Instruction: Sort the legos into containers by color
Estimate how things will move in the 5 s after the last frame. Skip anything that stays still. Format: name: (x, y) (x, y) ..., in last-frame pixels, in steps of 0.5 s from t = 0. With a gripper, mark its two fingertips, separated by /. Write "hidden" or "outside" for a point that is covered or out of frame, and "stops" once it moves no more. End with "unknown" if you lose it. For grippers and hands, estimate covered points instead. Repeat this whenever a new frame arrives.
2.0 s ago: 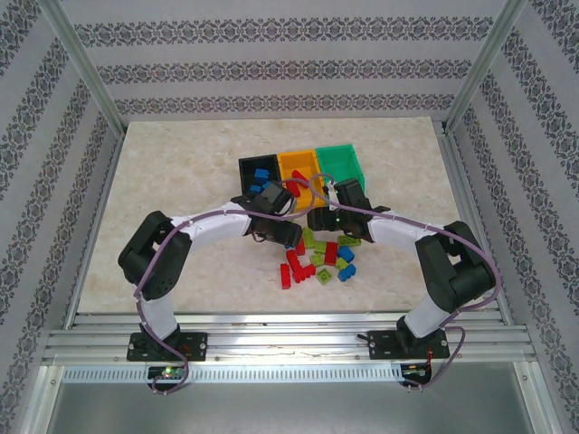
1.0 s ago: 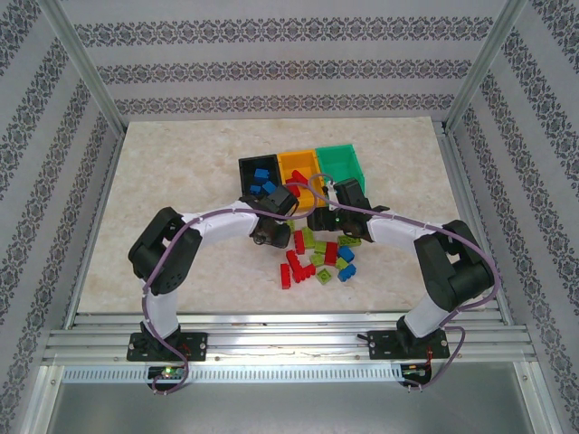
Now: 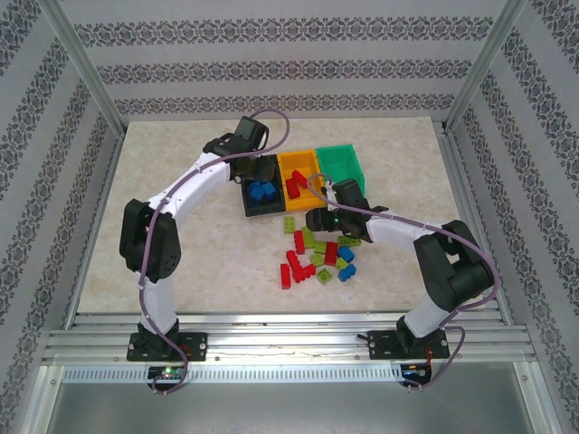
small lime green lego brick: (341, 263) (341, 263) (341, 263) (341, 263) (341, 263) hidden hidden hidden hidden (329, 259) (327, 258)
robot's left gripper: (251, 169)/(266, 172) (252, 191)/(267, 193) (241, 204)/(256, 206) (238, 217)/(253, 220) (240, 218)/(253, 222) (238, 221)/(252, 225) (240, 222)/(253, 226) (237, 221)/(251, 225) (232, 217)/(247, 221) stops
robot's right gripper: (309, 219)/(326, 218) (309, 220)/(326, 218) (309, 220)/(326, 218) (326, 237)/(344, 237) (342, 265)/(362, 268) (338, 276)/(359, 279) (334, 275)/(353, 276) (335, 272)/(349, 272) (335, 271)/(350, 271) (338, 274)/(345, 273) (323, 241)/(331, 240)

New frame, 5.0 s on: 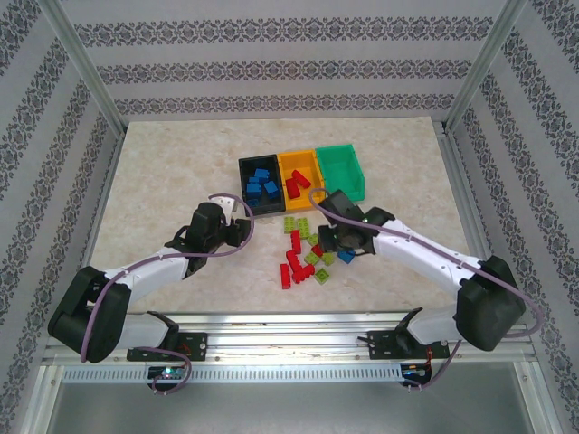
robot's left gripper: (232, 218)/(246, 222) (222, 218)/(236, 219) (222, 219)/(236, 220) (224, 220)/(238, 221) (226, 221)/(241, 222) (226, 221)/(241, 223) (225, 221)/(240, 222) (218, 221)/(233, 222) stops
robot's right gripper: (324, 242)/(331, 241) (263, 184)/(271, 182) (274, 202)/(289, 198) (332, 241)/(348, 239) (338, 251)/(356, 250) (338, 254)/(355, 253) (335, 245)/(348, 244) (274, 204)/(285, 202) (247, 192)/(257, 190) (260, 190)/(271, 189) (253, 174)/(271, 172)

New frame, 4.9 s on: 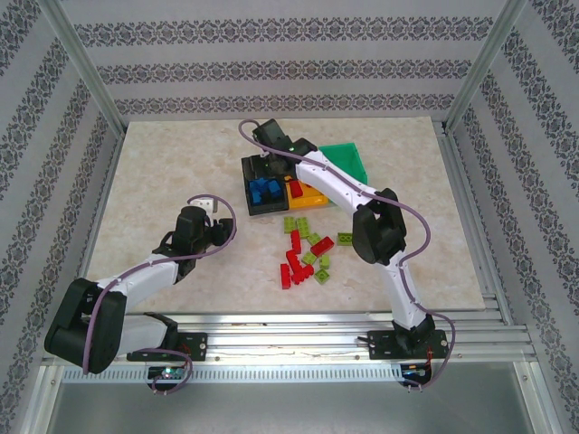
red lego brick: (322, 246) (322, 246) (322, 246) (322, 246) (322, 246) (323, 246) (324, 246) (322, 232) (314, 198) (308, 170) (308, 171)
long lime green lego brick: (348, 239) (348, 239) (348, 239) (348, 239) (348, 239) hidden hidden hidden hidden (372, 231) (372, 231)
robot's left gripper: (216, 221)/(231, 221) (220, 223)/(234, 223) (233, 220)/(245, 222) (242, 222)/(252, 225) (243, 224)/(254, 226) (245, 225)/(255, 228) (245, 225)/(256, 227) (245, 224)/(256, 226) (249, 225)/(259, 227) (271, 243)/(284, 247) (270, 256)/(283, 258)
robot's right gripper: (252, 171)/(269, 169) (276, 201)/(293, 197) (330, 230)/(349, 230) (327, 237)/(347, 236) (305, 232)/(324, 230) (314, 246)/(336, 245) (314, 247)/(331, 246) (323, 244)/(329, 244) (311, 191)/(317, 191) (303, 185)/(316, 185) (302, 230)/(316, 227)

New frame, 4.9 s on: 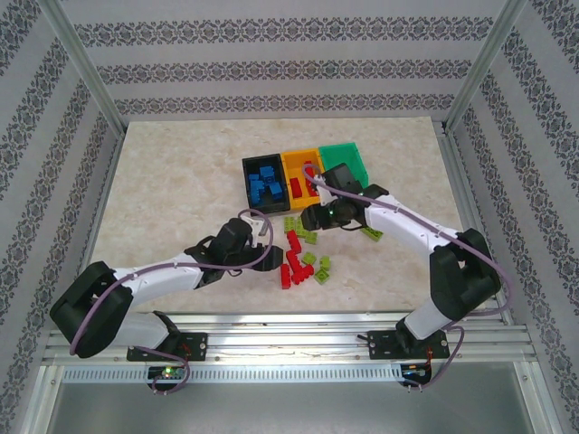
red lego brick: (294, 241) hidden (294, 241) (301, 215) (308, 167) (299, 175) stops
red lego brick: (285, 276) (285, 276) (285, 276) (285, 276) (285, 276) (285, 276) (285, 276) (285, 276) (285, 249) (284, 222) (299, 179)
robot's left gripper: (269, 253)/(282, 255) (266, 264)/(280, 266) (265, 266)/(279, 267) (266, 269)/(279, 270) (275, 269)/(289, 271) (273, 272)/(288, 274) (278, 269)/(293, 271) (285, 268)/(291, 269) (281, 264)/(285, 264) (282, 215)/(287, 215) (296, 164)/(301, 164)
robot's right gripper: (305, 222)/(320, 220) (292, 242)/(306, 238) (289, 242)/(295, 240) (296, 221)/(300, 220) (306, 171)/(311, 171) (300, 172)/(311, 173) (313, 210)/(325, 210) (317, 214)/(329, 213) (321, 212)/(333, 211) (325, 212)/(338, 212) (332, 210)/(344, 211)

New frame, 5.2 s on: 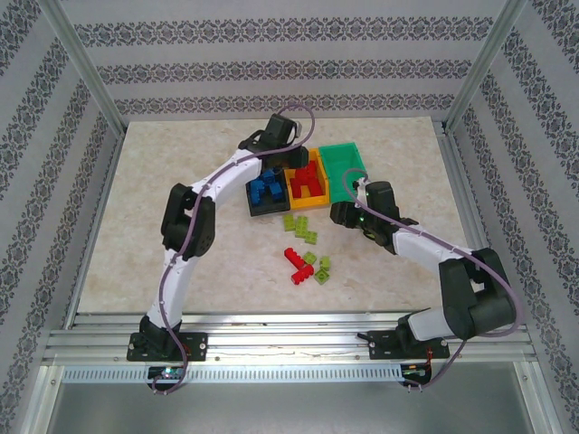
red lego brick: (303, 170) (305, 187) stops
red lego brick: (295, 259) (295, 259) (295, 259) (295, 259) (295, 259) (295, 259) (295, 259) hidden hidden hidden (293, 172)
robot's left gripper: (297, 159)/(303, 159) (286, 171)/(299, 172) (286, 206)/(299, 209) (283, 240)/(297, 244) (287, 254)/(302, 253) (289, 256)/(303, 251) (285, 260)/(298, 254) (286, 260)/(293, 257) (281, 239)/(287, 237) (293, 163)/(301, 162) (284, 163)/(298, 161)

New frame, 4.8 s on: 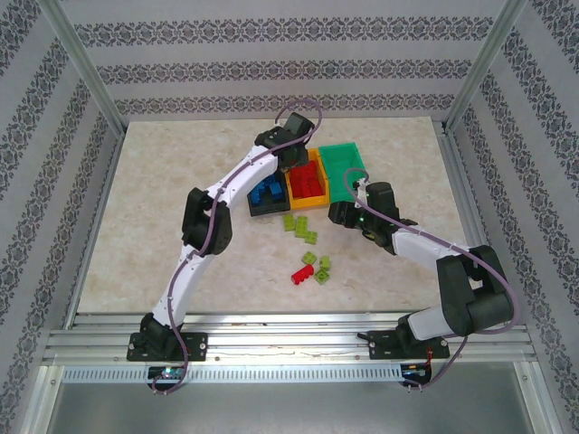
red lego brick: (302, 274) (302, 274) (302, 274) hidden hidden (299, 276) (300, 278) hidden hidden (301, 169) (304, 171)
robot's left gripper: (287, 159)/(298, 157) (276, 167)/(291, 166) (257, 197)/(272, 198) (251, 212)/(266, 215) (255, 218)/(268, 221) (257, 223)/(270, 226) (254, 222)/(267, 225) (252, 223)/(266, 225) stops
robot's right gripper: (331, 209)/(343, 211) (328, 212)/(340, 213) (306, 239)/(319, 237) (298, 277)/(318, 271) (291, 281)/(313, 279) (282, 271)/(303, 270) (287, 275)/(303, 271) (295, 279)/(301, 277) (302, 201)/(308, 200) (300, 169)/(314, 169) (336, 201)/(354, 200)

